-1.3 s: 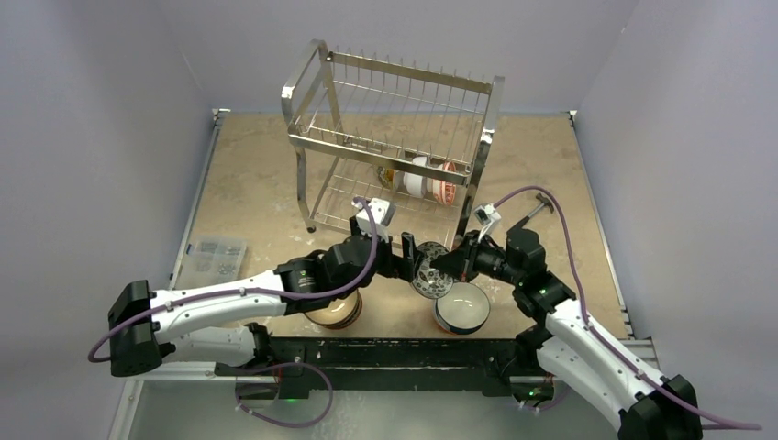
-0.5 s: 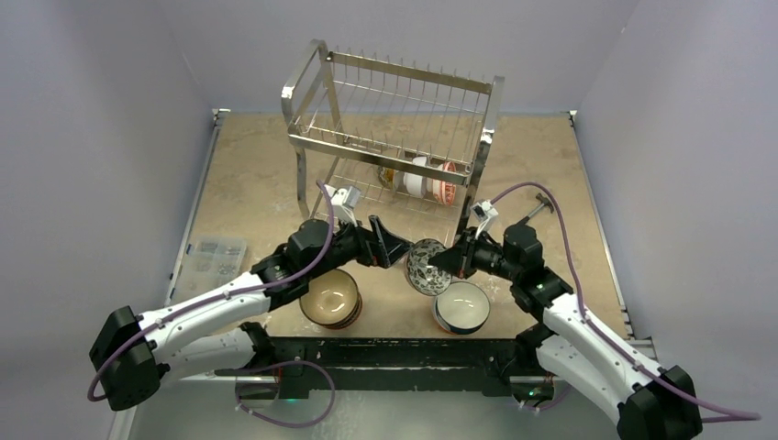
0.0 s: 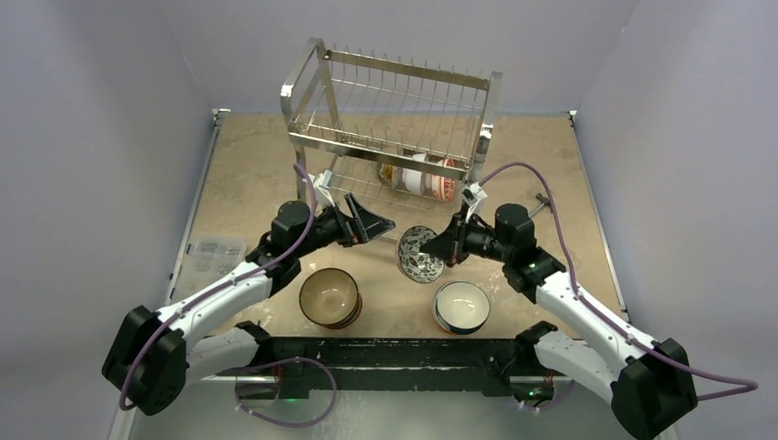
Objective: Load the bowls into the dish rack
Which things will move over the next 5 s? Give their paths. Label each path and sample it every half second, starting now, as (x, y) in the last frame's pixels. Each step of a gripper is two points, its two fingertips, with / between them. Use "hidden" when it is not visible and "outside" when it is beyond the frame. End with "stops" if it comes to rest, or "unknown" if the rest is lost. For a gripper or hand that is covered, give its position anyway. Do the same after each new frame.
pink bowl with black floral interior: (421, 254) (420, 252) (419, 251) (418, 249) (418, 249) (419, 251) (420, 252) (413, 246) (398, 237) (386, 227) (383, 221)
robot's left gripper: (376, 227)/(393, 224) (379, 228)/(390, 226) (399, 257)/(407, 261) (400, 257)/(413, 254) (404, 252)/(415, 249) (408, 253)/(416, 249) (409, 257)/(418, 253) (405, 260)/(414, 255) (382, 243)/(390, 234) (373, 230)/(385, 225) (368, 227)/(381, 223)
robot's right gripper: (422, 245)/(423, 245) (421, 244)/(421, 244) (419, 241)/(420, 241) (419, 241)/(419, 241) (419, 242)/(419, 241) (421, 243)/(421, 242) (422, 245)/(422, 245) (416, 238)/(430, 234) (430, 231)/(453, 231) (444, 230)/(471, 235) (456, 230)/(460, 229)

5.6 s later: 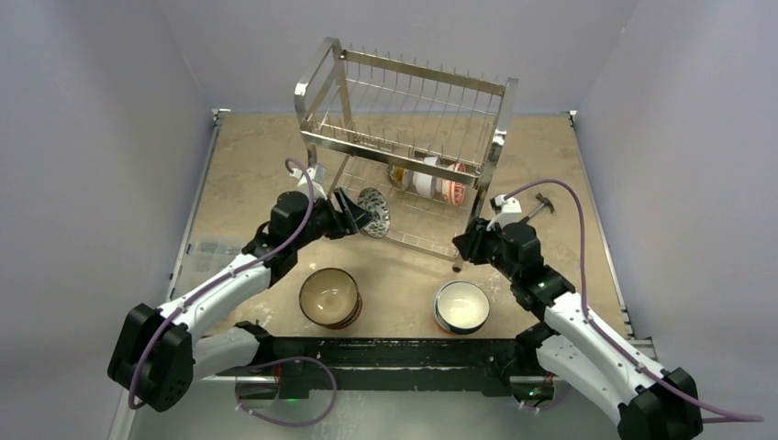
pink bowl with black floral interior: (372, 213) (353, 195) (369, 202) (356, 192) (356, 191) (351, 198) (350, 197) (353, 194) (355, 201) hidden (369, 208)
robot's left gripper: (358, 218)/(374, 215) (340, 200)/(359, 198) (349, 185)/(350, 185) (346, 182)/(351, 182) (338, 202)/(356, 192) (352, 212)/(364, 199) (354, 211)/(368, 199) (350, 204)/(368, 200) (364, 202)/(368, 202) (362, 200)/(363, 200) (382, 223)/(382, 224)
robot's right gripper: (455, 239)/(462, 238) (449, 239)/(458, 239) (449, 239)/(457, 239) (449, 238)/(458, 238) (449, 238)/(458, 238) (449, 238)/(458, 238) (449, 238)/(458, 238) (449, 238)/(458, 238) (446, 241)/(462, 242) (442, 236)/(468, 235) (431, 242)/(452, 235)

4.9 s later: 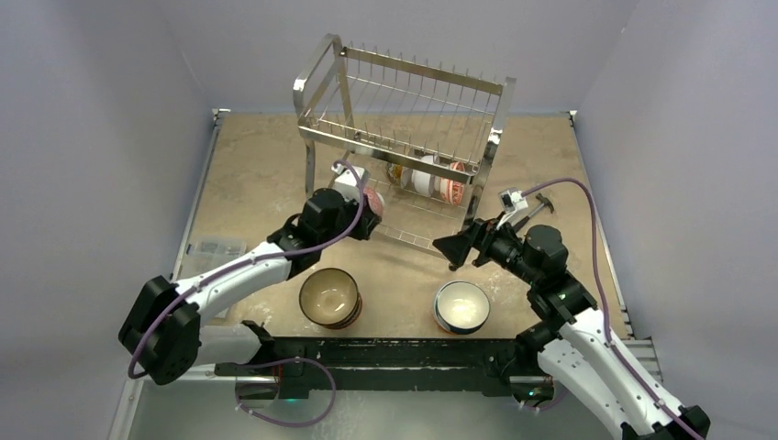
pink bowl with black floral interior: (367, 205) (385, 226) (407, 251) (413, 250) (408, 251) (412, 250) (418, 259) (418, 259) (418, 256) stops
robot's left gripper: (379, 218)/(380, 218) (389, 242)/(390, 242) (406, 274)/(407, 275) (418, 278)/(418, 279) (418, 277)/(419, 278) (419, 265)/(424, 275) (390, 227)/(424, 250) (380, 243)/(407, 248) (395, 260)/(414, 263) (406, 257)/(418, 258) (402, 255)/(413, 254)
robot's right gripper: (434, 241)/(456, 233) (424, 252)/(440, 250) (418, 253)/(433, 254) (414, 256)/(429, 258) (421, 260)/(424, 261) (425, 258)/(426, 258) (429, 260)/(429, 260) (430, 259)/(431, 259) (427, 255)/(428, 255) (426, 255)/(427, 255) (421, 246)/(435, 245)

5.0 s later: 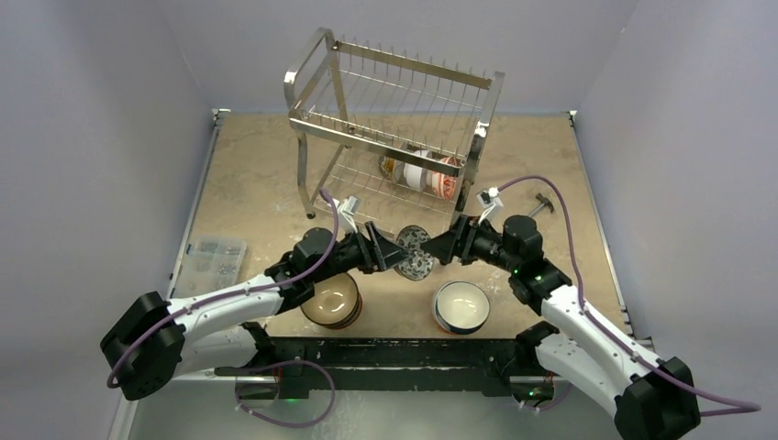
pink bowl with black floral interior: (413, 253) (410, 236) (413, 221) (418, 213) (423, 213) (426, 215) (427, 215) (429, 215) (429, 215) (432, 218) (438, 223)
robot's left gripper: (400, 254)/(412, 253) (394, 236)/(411, 237) (398, 218)/(416, 221) (404, 210)/(423, 215) (415, 212)/(435, 221) (418, 212)/(439, 222) (419, 213)/(446, 225) (408, 203)/(440, 216) (362, 208)/(395, 214) (344, 216)/(377, 217) (338, 223)/(369, 223)
robot's right gripper: (422, 244)/(436, 243) (433, 236)/(455, 237) (437, 236)/(461, 238) (441, 236)/(465, 238) (441, 236)/(466, 238) (441, 236)/(466, 238) (443, 232)/(468, 233) (442, 231)/(468, 231) (443, 211)/(464, 211) (457, 215)/(461, 214) (463, 221)/(471, 221)

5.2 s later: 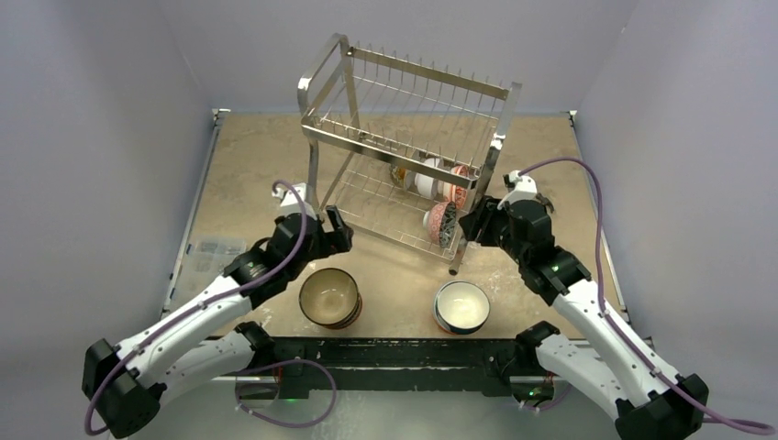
large brown bowl with tan interior: (329, 297) (329, 297) (329, 297) (330, 293) (333, 281) (345, 253) (372, 240) (402, 235) (408, 235) (415, 238) (423, 245)
robot's left gripper: (317, 235)/(350, 229) (280, 272)/(310, 254) (293, 305)/(312, 293) (312, 301)/(315, 300) (306, 293)/(310, 292) (315, 258)/(319, 257) (350, 232)/(353, 232) (379, 230)/(382, 230) (391, 232)/(395, 232) (394, 232)/(397, 232) (397, 229)/(419, 230)
robot's right gripper: (461, 219)/(477, 220) (457, 218)/(474, 219) (457, 218)/(474, 219) (458, 219)/(478, 220) (451, 229)/(481, 229) (436, 236)/(459, 231) (424, 246)/(439, 245) (420, 242)/(433, 243) (419, 241)/(430, 243) (423, 240)/(428, 241) (430, 248)/(431, 249)

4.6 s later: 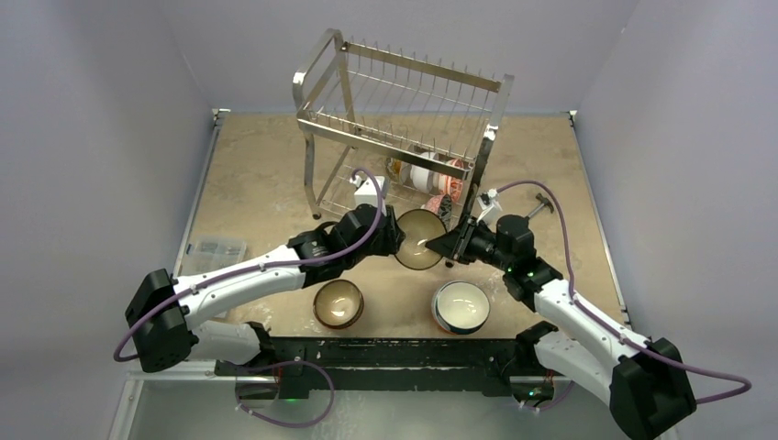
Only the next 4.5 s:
large brown bowl with tan interior: (419, 239) (424, 246) (423, 246) (424, 247) (424, 248) (420, 246) (416, 245) (402, 231) (393, 218) (389, 208)
robot's left gripper: (395, 232)/(402, 233) (392, 218)/(421, 218) (381, 210)/(410, 212) (400, 245)/(418, 248) (412, 253)/(426, 254) (412, 252)/(425, 253) (404, 247)/(418, 245) (382, 227)/(396, 222) (369, 207)/(384, 202) (362, 200)/(380, 196)

